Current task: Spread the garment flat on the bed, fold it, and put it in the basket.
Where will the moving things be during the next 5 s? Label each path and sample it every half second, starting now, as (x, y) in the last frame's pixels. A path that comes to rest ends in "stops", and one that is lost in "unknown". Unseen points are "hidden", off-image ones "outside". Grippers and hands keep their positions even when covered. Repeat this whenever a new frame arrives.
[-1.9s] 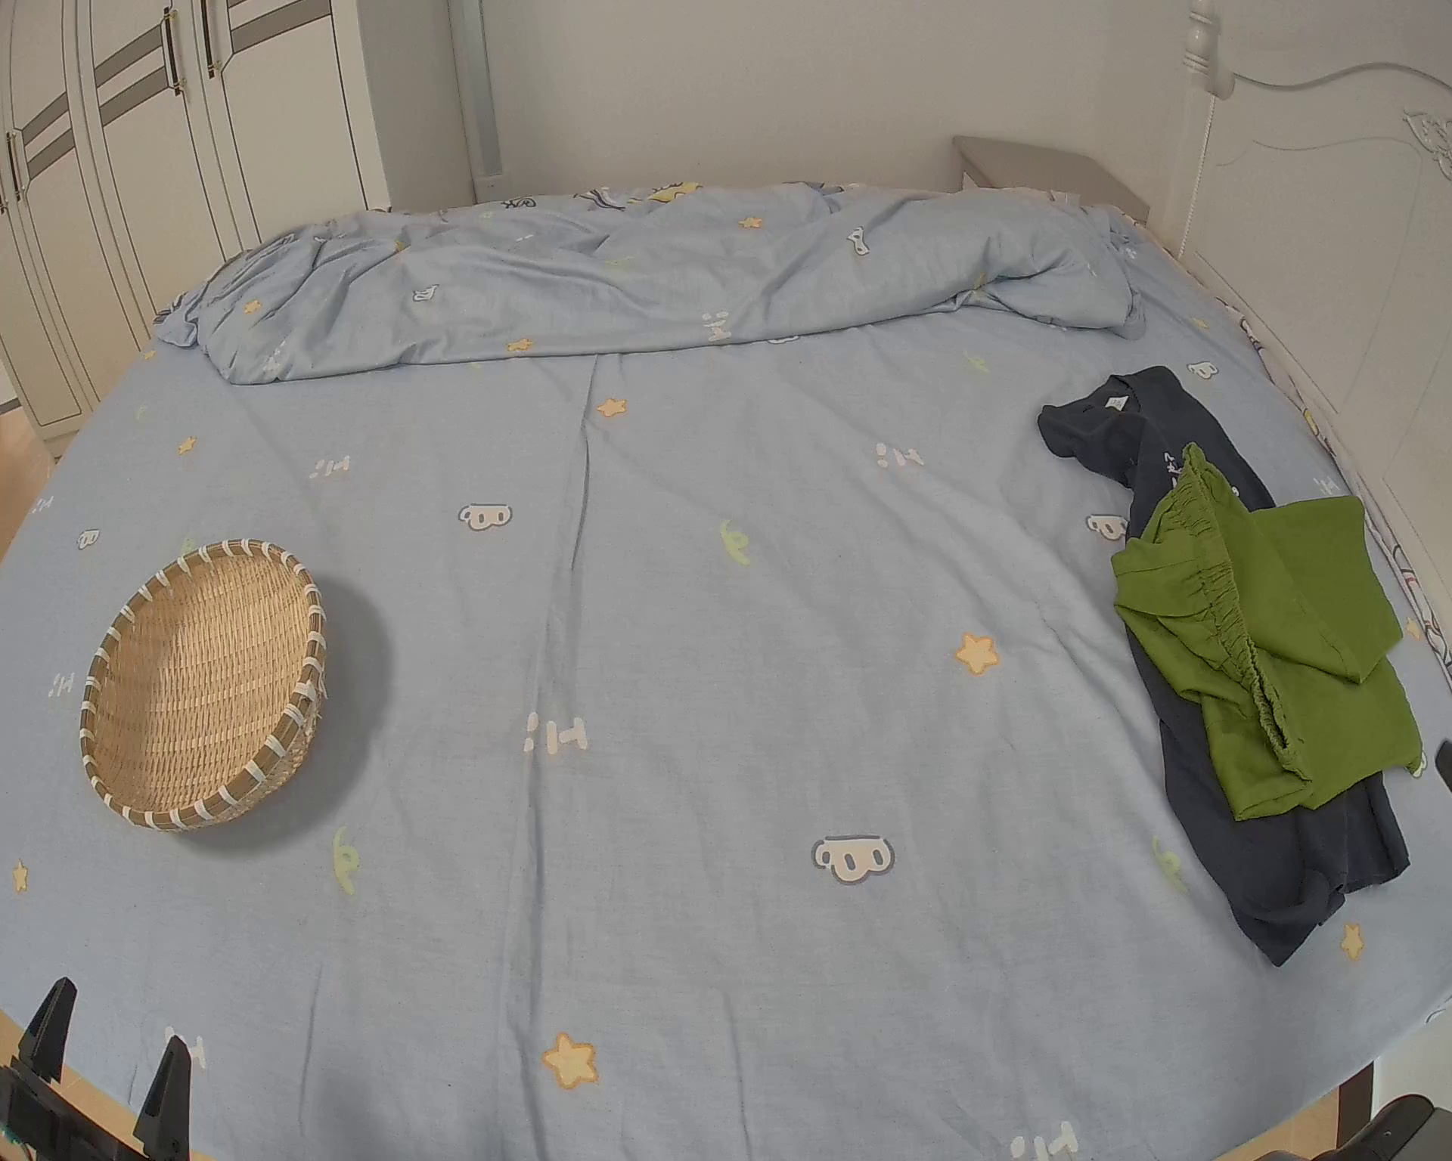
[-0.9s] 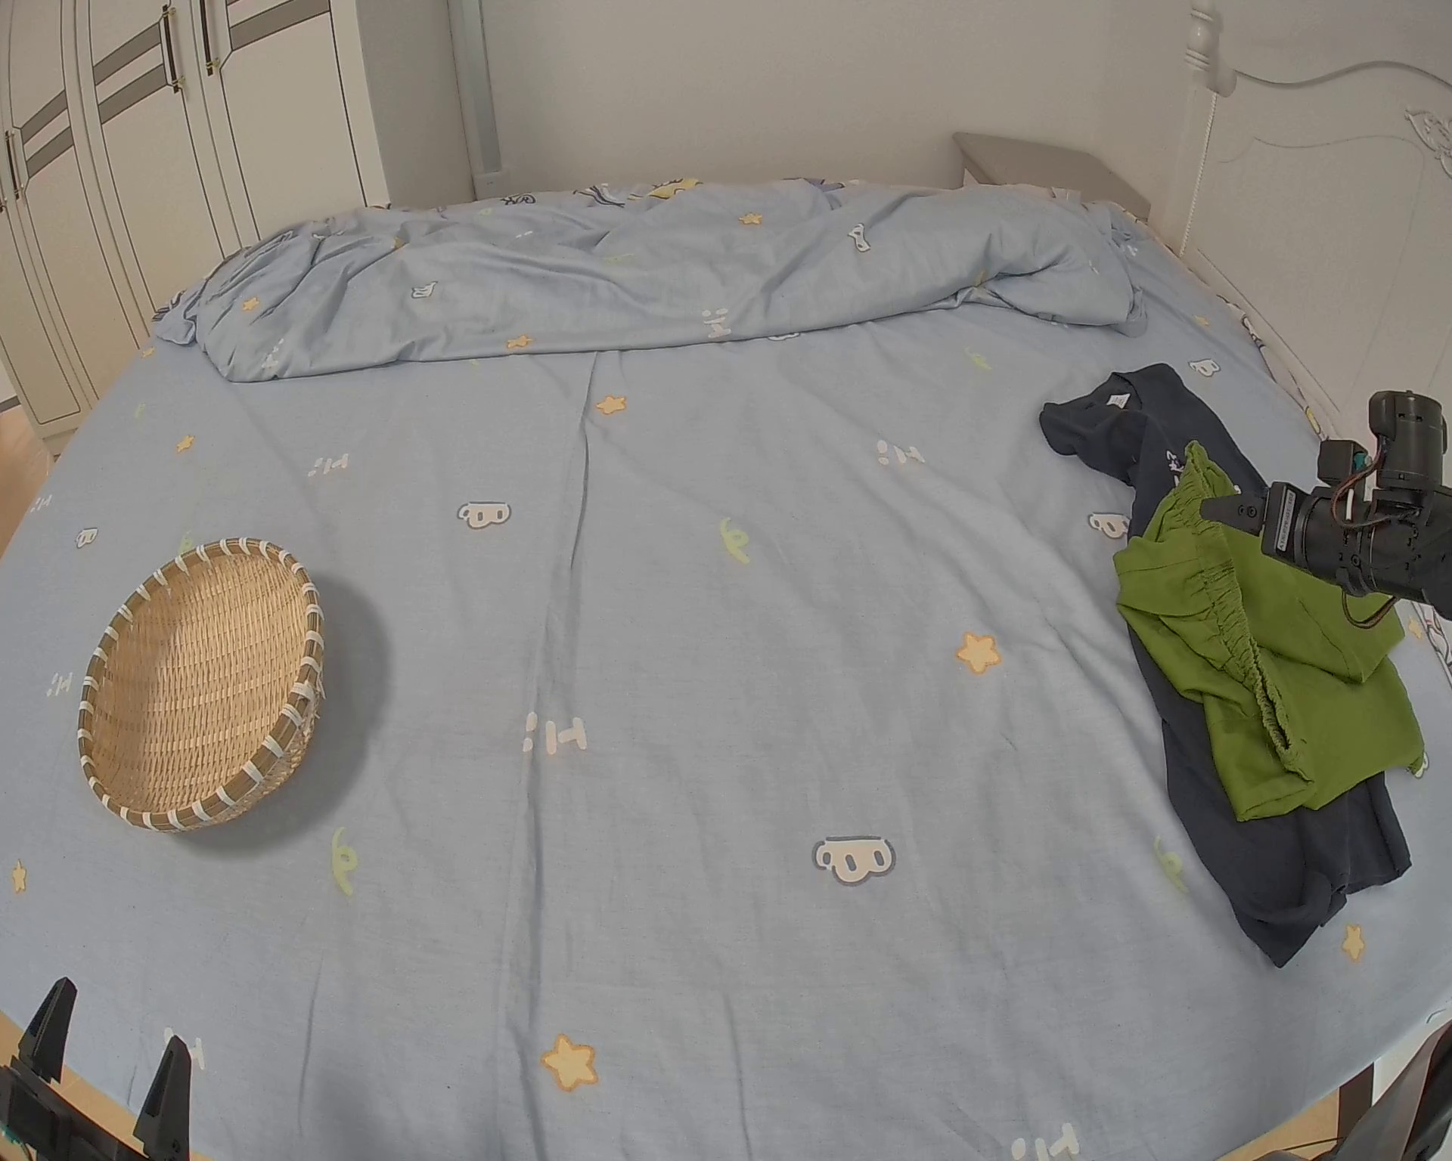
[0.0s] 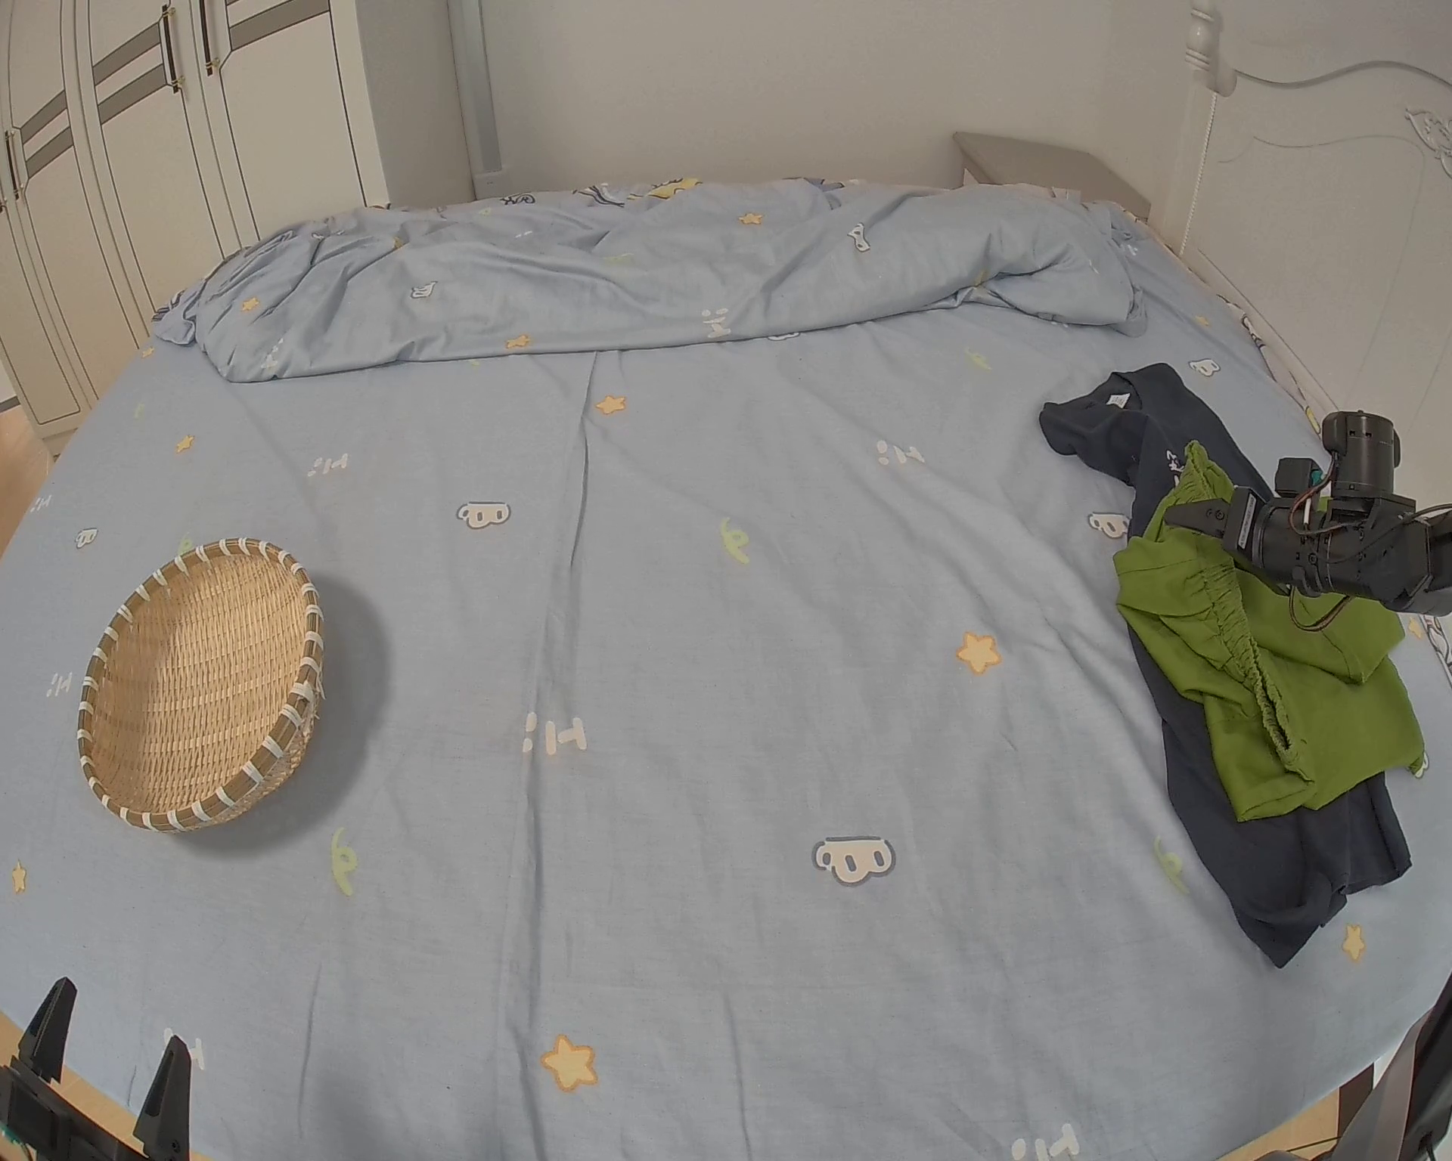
green shorts: (1266, 644) (1230, 657) (1193, 670) (1132, 678) (901, 708) (824, 757) (797, 783) (783, 796) stops
robot's left gripper: (110, 1041) (110, 1041) (111, 1041) (110, 1041) (110, 1041) (111, 1041) (111, 1041) (110, 1040) outside (196, 847) (398, 879)
robot's right gripper: (1209, 535) (1194, 539) (1128, 580) (940, 533) (711, 411) (626, 449) (592, 638) (786, 682) (940, 683) (1034, 733) (1080, 729)

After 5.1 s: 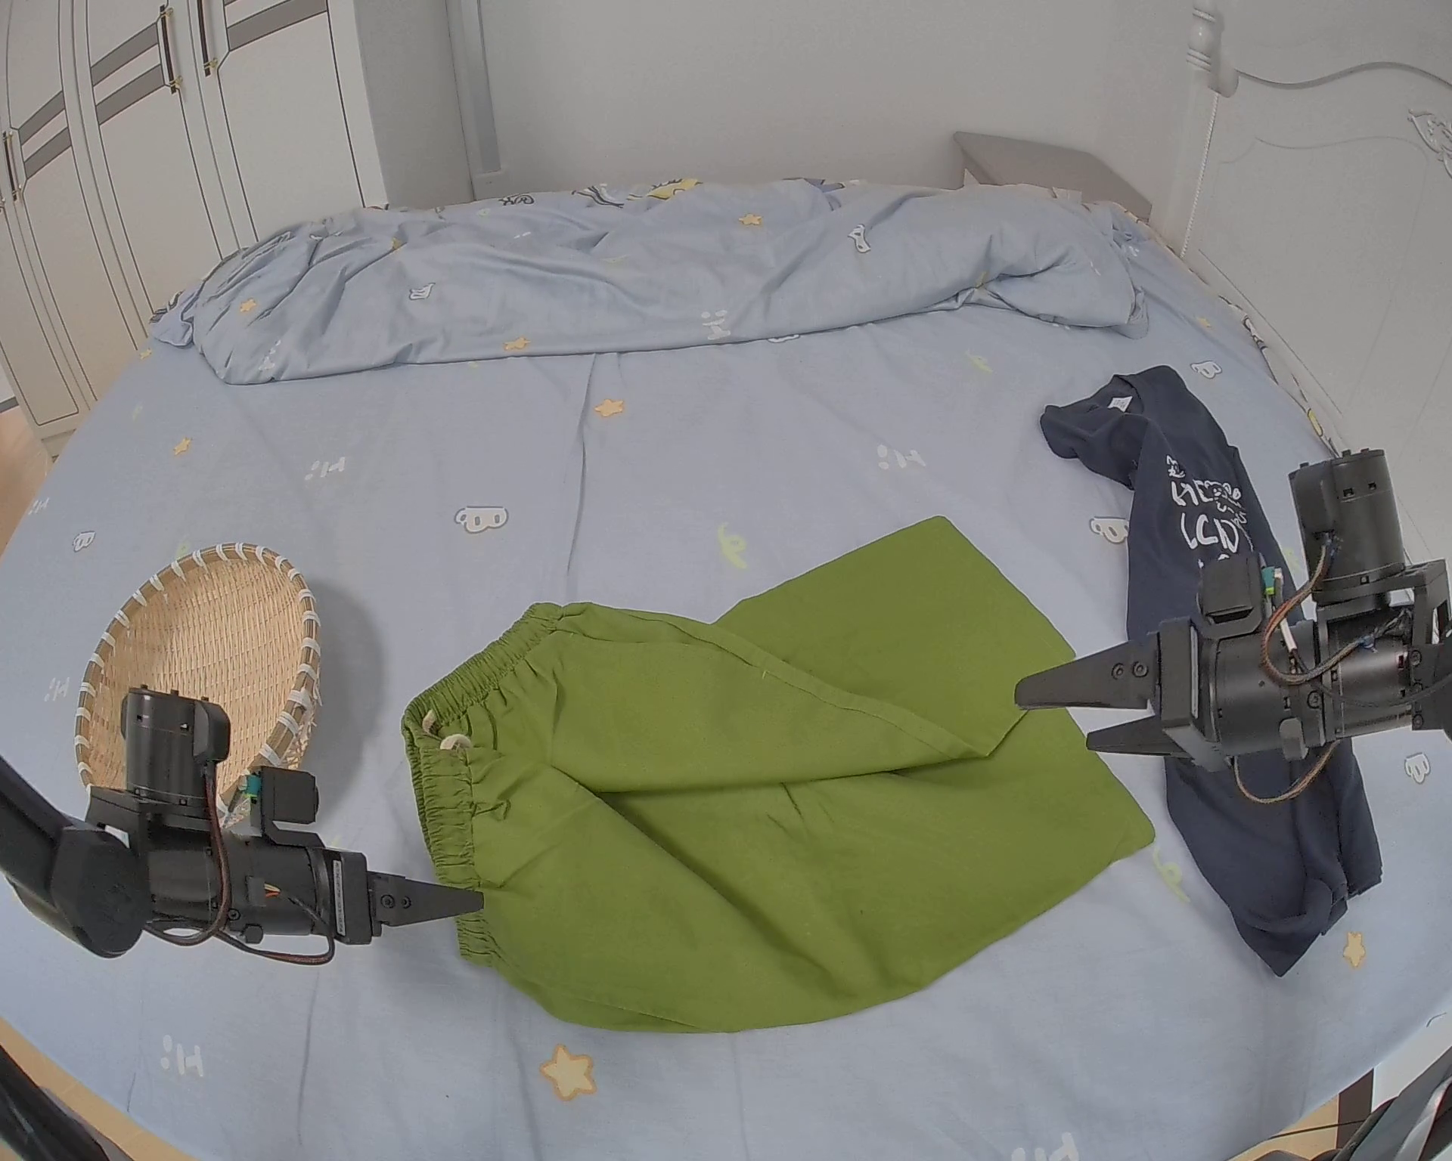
robot's left gripper: (410, 888) (440, 836) (506, 922) (467, 945) (460, 957) (419, 957) (365, 925) stops
robot's right gripper: (1092, 716) (1115, 695) (1117, 691) (1117, 692) (1123, 687) (1165, 696) (1142, 786) (1118, 822) (1122, 829) (1112, 842) (1114, 842)

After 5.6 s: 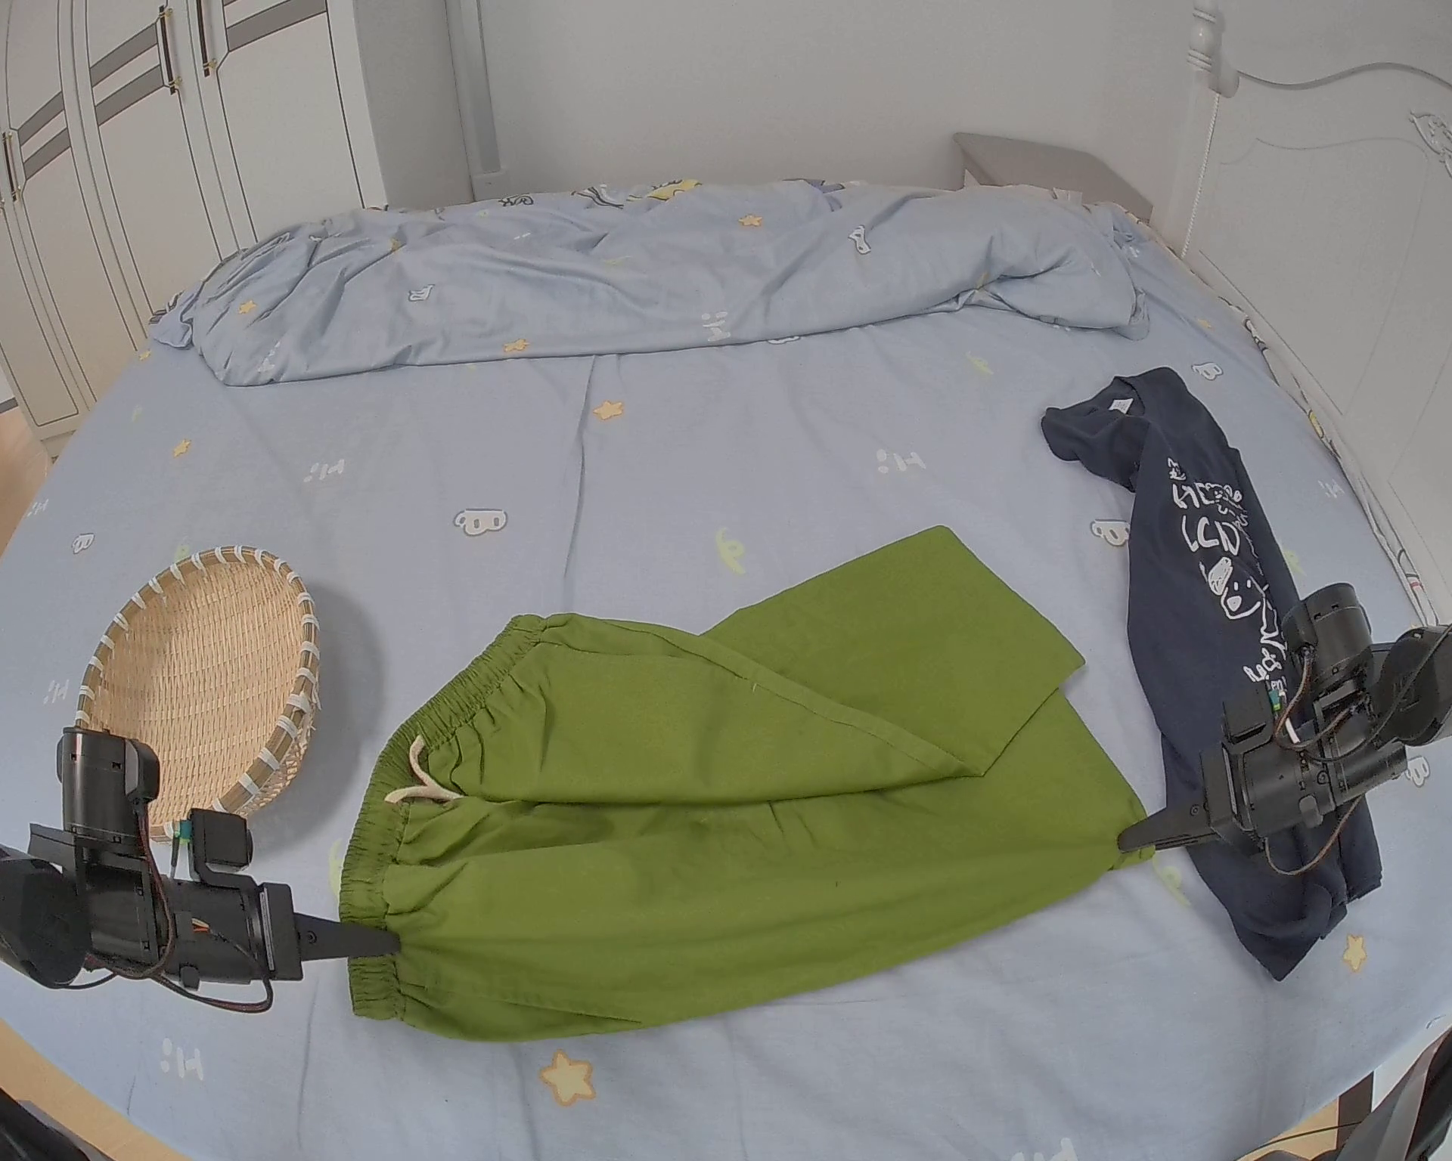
green shorts: (755, 803) (768, 881) (773, 922) (771, 927) (771, 927) (771, 927) (771, 927) (771, 927) (771, 927) (763, 921) (747, 902)
robot's left gripper: (359, 939) (332, 996) (332, 1037) (339, 1052) (303, 965) (306, 686) (474, 663) (530, 710) (542, 730) (519, 715) (407, 637)
robot's right gripper: (1152, 836) (1191, 1001) (1194, 1054) (1185, 1069) (1196, 993) (1181, 730) (1145, 722) (1129, 718) (1127, 722) (1126, 709) (1113, 650)

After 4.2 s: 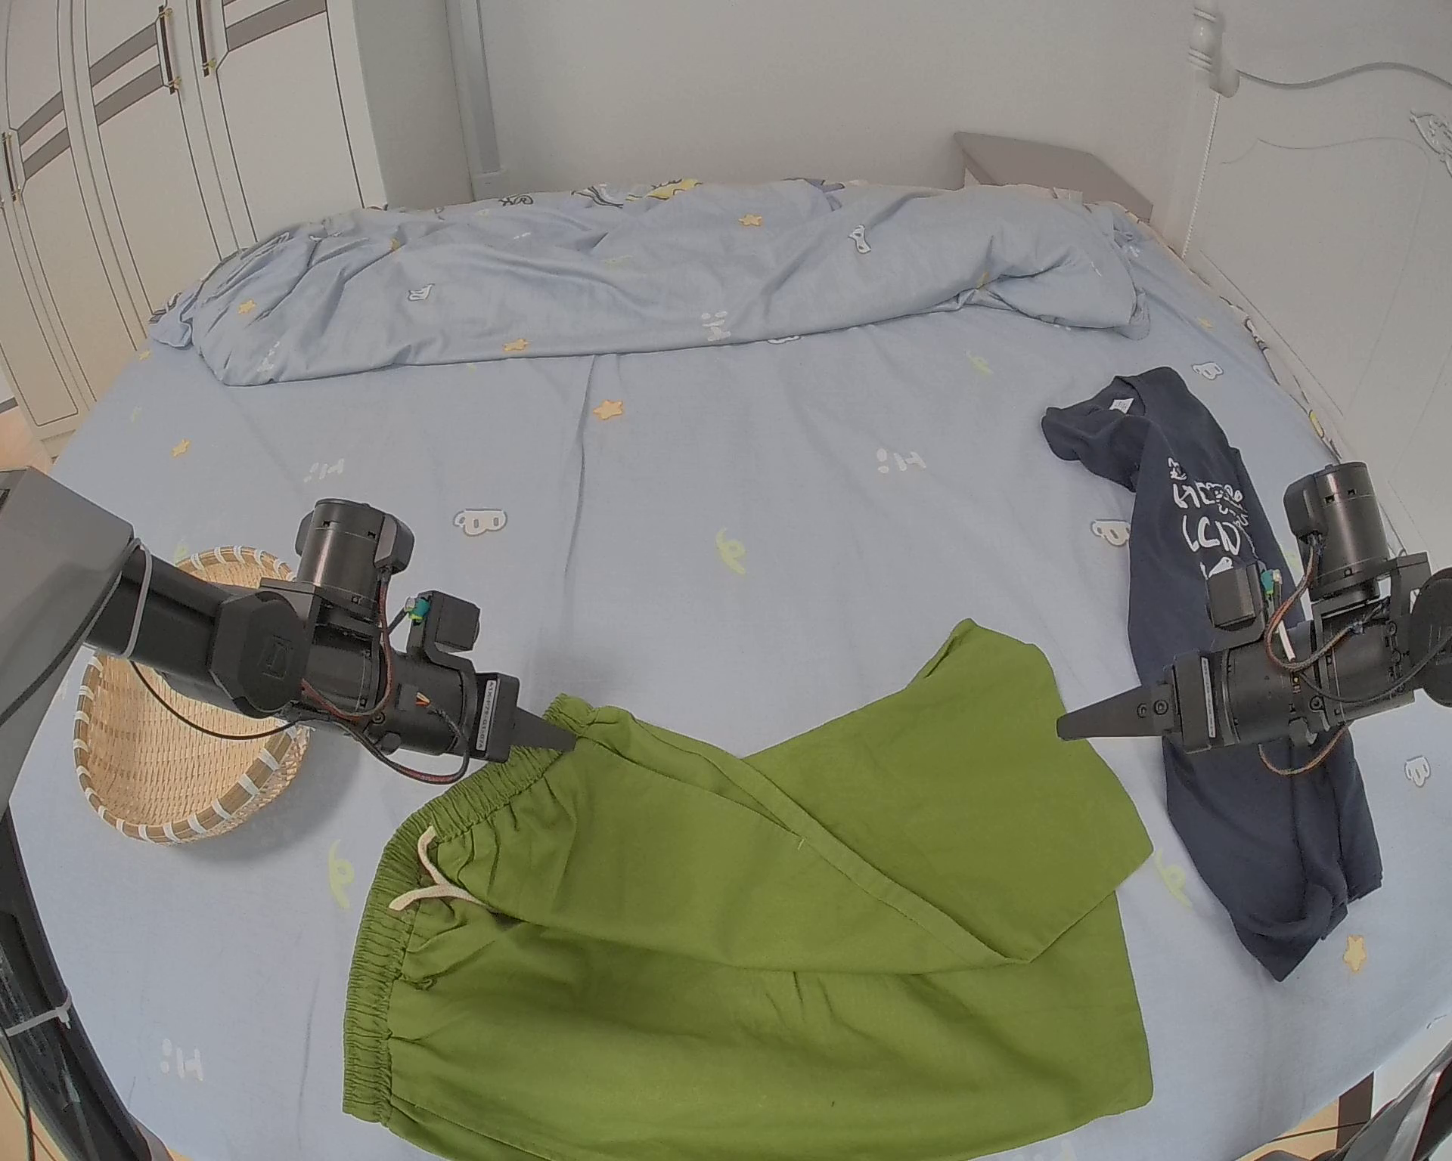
green shorts: (771, 927) (758, 916) (740, 893) (740, 893) (740, 893) (740, 893) (740, 892) (738, 888) (740, 877) (740, 868) (738, 865)
robot's left gripper: (542, 732) (475, 685) (391, 625) (394, 631) (390, 630) (388, 632) (388, 632) (383, 632) (383, 632) (384, 634) (374, 623)
robot's right gripper: (1127, 722) (1119, 661) (1124, 664) (1139, 690) (1127, 707) (1119, 710) (1121, 707) (1127, 685) (1197, 655) (1202, 637) (1122, 617)

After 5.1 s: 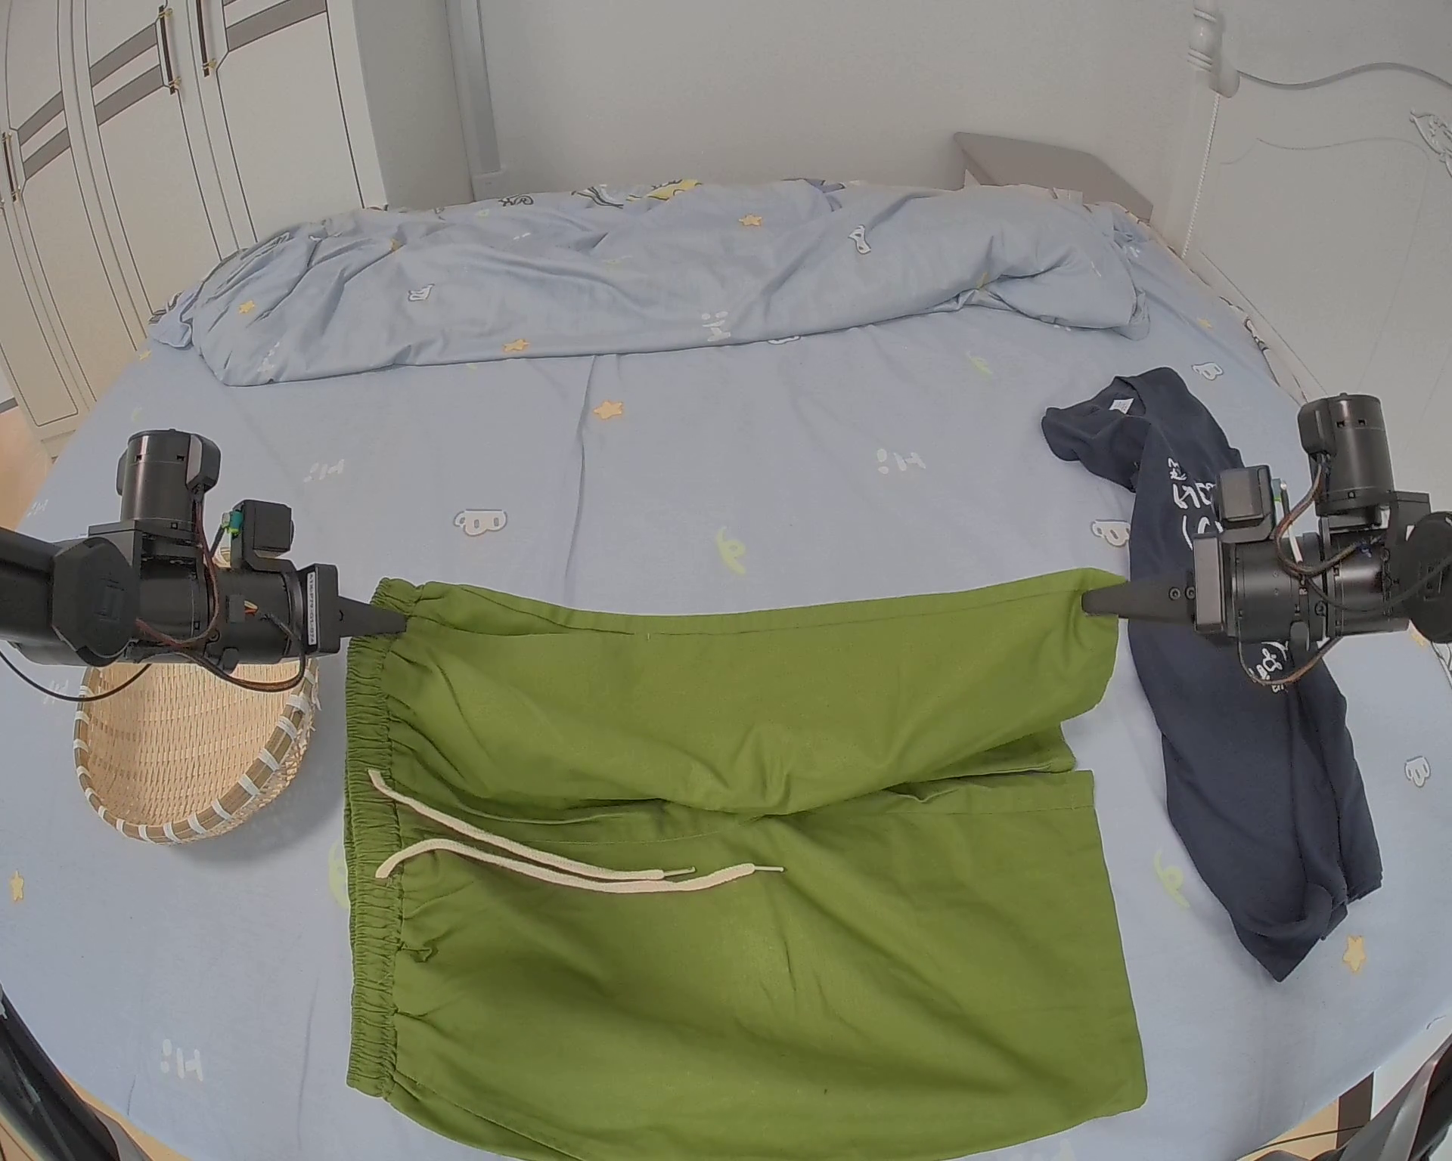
robot's left gripper: (369, 619) (350, 602) (351, 596) (369, 606) (376, 611) (382, 607) (365, 714) (331, 1004) (350, 1024) (368, 1015) (357, 1028)
robot's right gripper: (1118, 600) (1062, 521) (995, 495) (976, 570) (975, 519) (1011, 431) (1088, 545) (1143, 744) (1171, 737) (1200, 704) (1205, 702)

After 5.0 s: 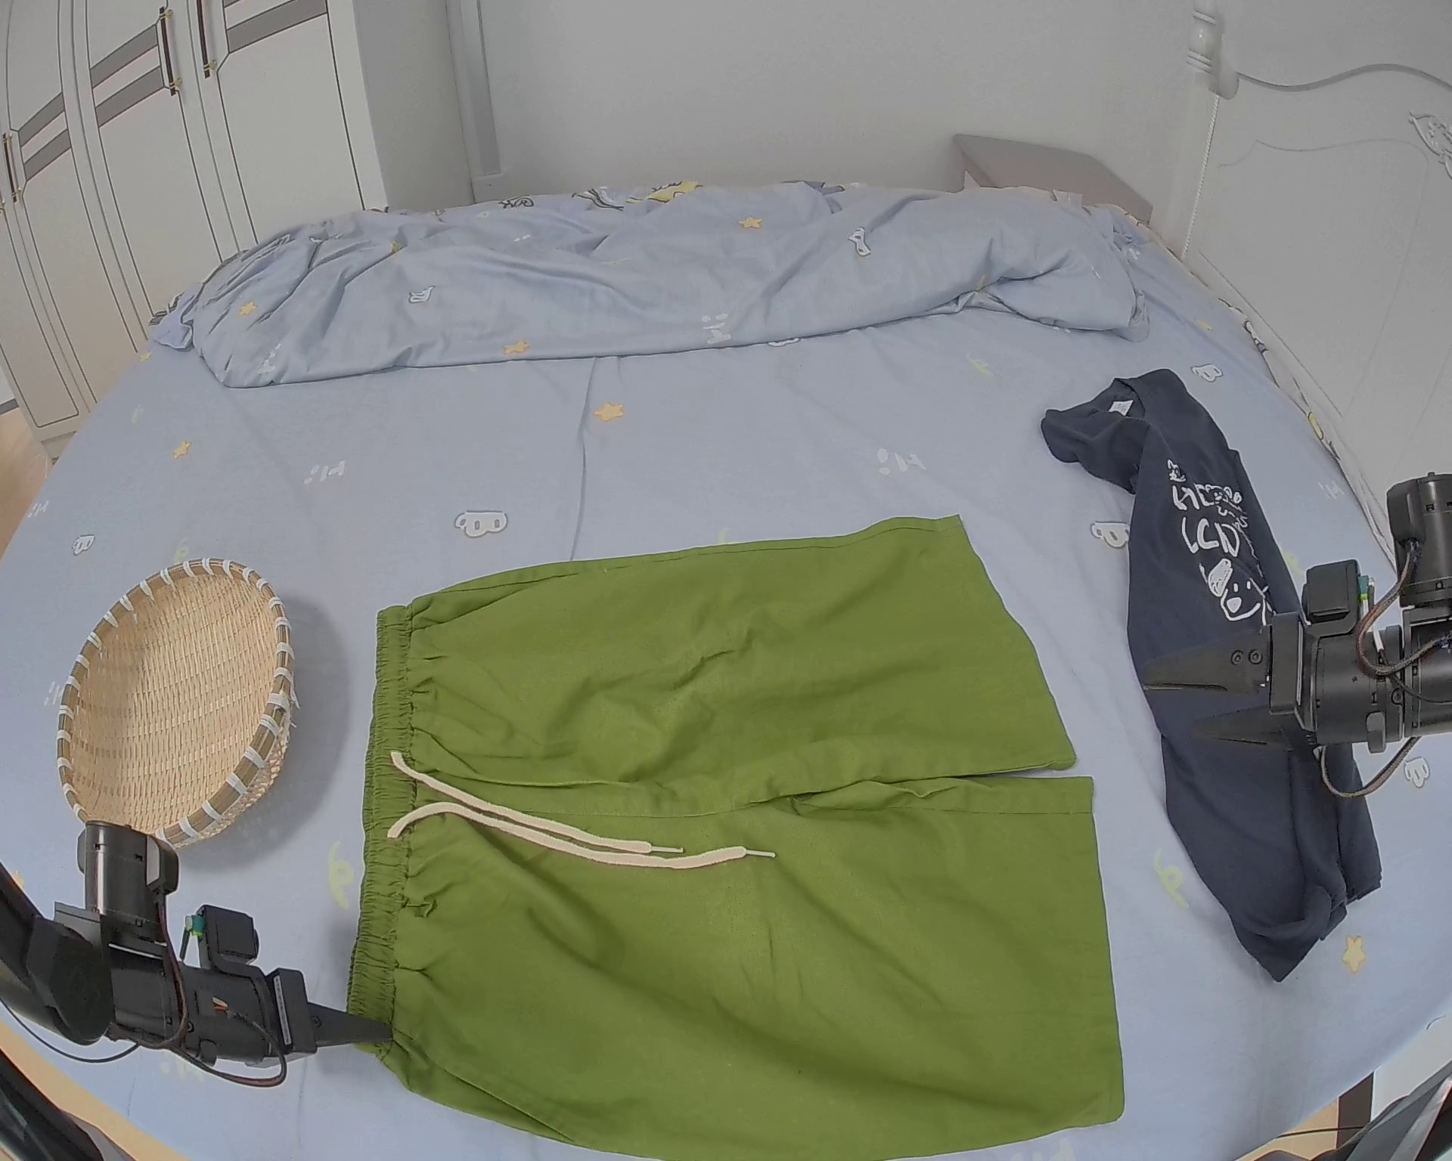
green shorts: (737, 844) (735, 848) (735, 848) (735, 848) (735, 848) (737, 850) (737, 841) (735, 786) (733, 706) (737, 685) (740, 664)
robot's left gripper: (357, 1028) (337, 1048) (338, 1051) (337, 1049) (337, 1048) (335, 1046) (332, 1038) (287, 888) (269, 688) (324, 616) (342, 612)
robot's right gripper: (1205, 702) (1198, 881) (1162, 1051) (1113, 1085) (1104, 1103) (1115, 1101) (1130, 1100) (1141, 907) (1123, 556) (1062, 475) (1033, 487)

